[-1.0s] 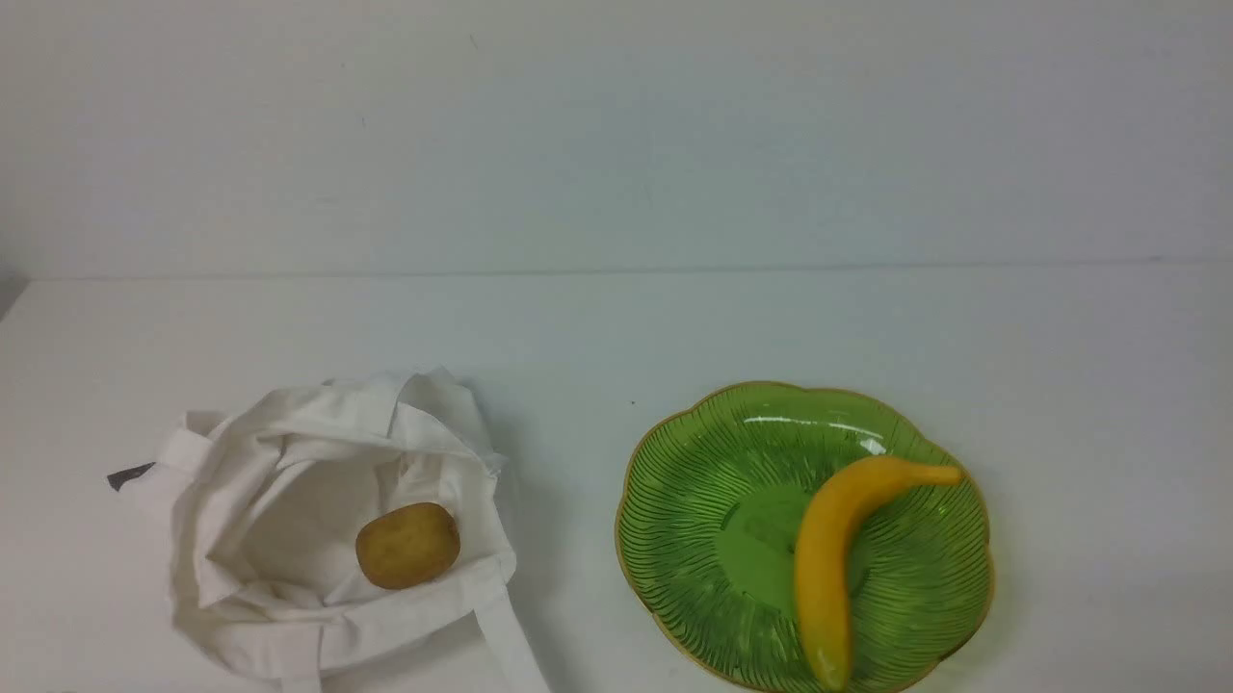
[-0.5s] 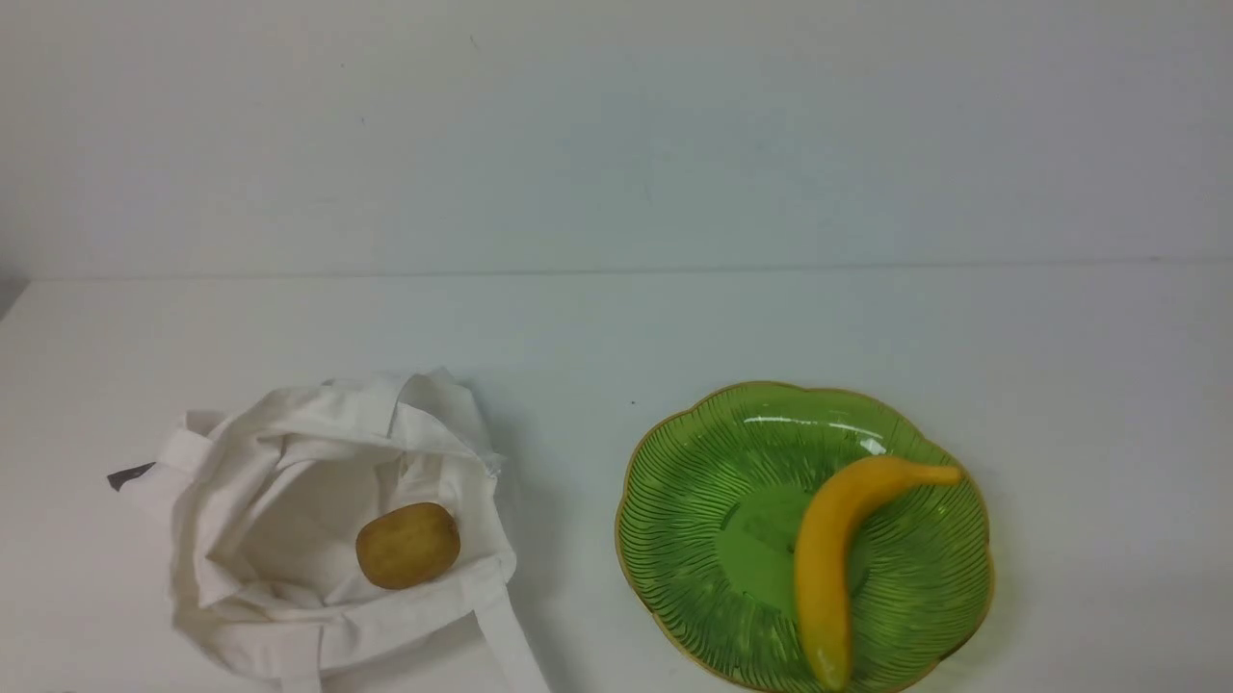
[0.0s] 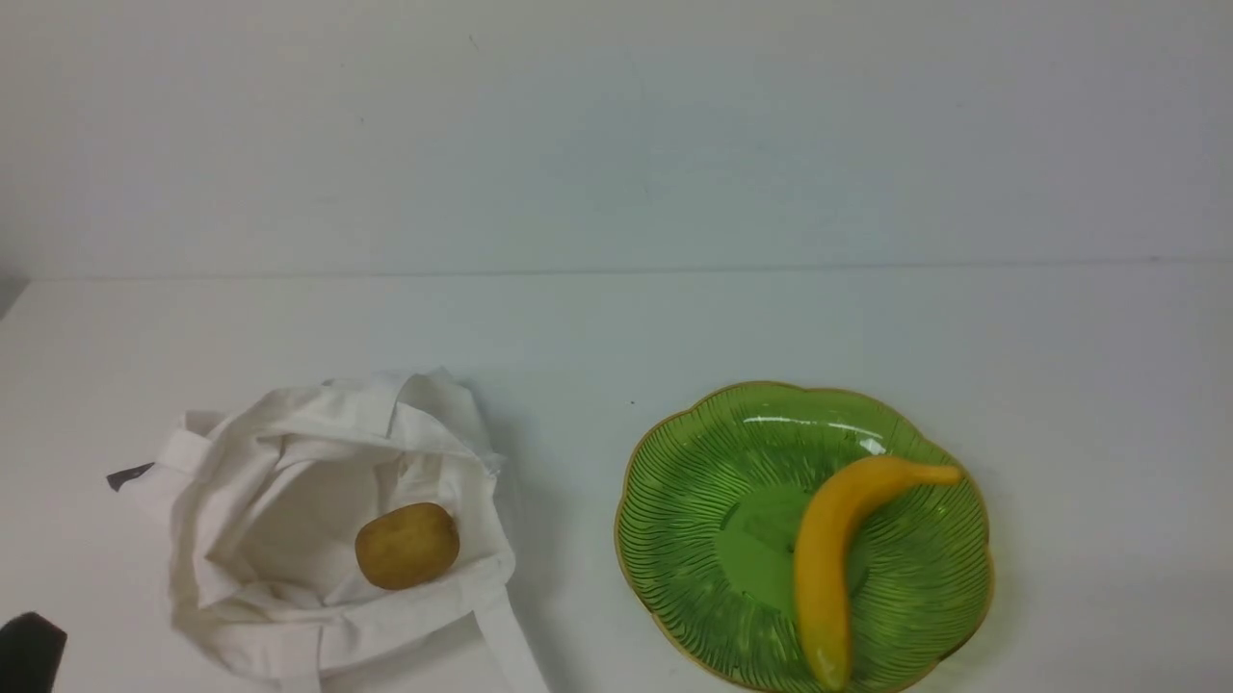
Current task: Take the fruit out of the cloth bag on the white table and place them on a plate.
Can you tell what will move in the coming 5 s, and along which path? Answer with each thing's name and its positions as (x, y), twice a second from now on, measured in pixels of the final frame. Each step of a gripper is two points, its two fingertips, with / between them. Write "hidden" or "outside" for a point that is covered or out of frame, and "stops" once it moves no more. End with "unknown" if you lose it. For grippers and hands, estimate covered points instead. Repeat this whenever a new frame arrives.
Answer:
brown kiwi: (407, 545) (407, 545) (407, 545) (407, 545) (407, 545) (402, 549) (376, 537) (647, 464) (724, 487) (732, 537) (728, 531)
robot's left gripper: (47, 630)/(47, 630) outside (120, 623)/(120, 623) (370, 557)/(373, 560) (388, 480)/(446, 538) (399, 525)/(449, 565) (353, 500)/(413, 535) (637, 452)/(702, 500) (695, 469)/(768, 518) (697, 374)/(751, 408) (384, 209)/(384, 209)

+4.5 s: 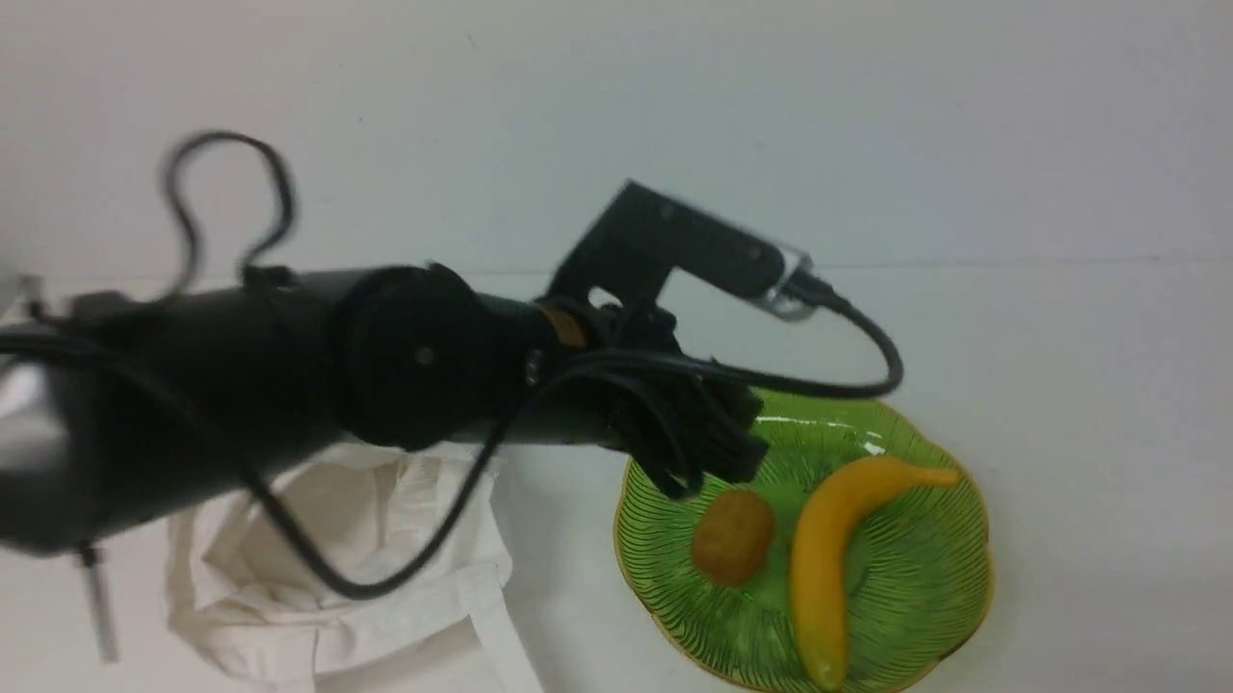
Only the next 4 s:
robot's left gripper: (697, 374)/(751, 408) (384, 209)/(384, 209) (89, 455)/(89, 455) (44, 471)/(44, 471) (63, 665)/(63, 665) outside stops

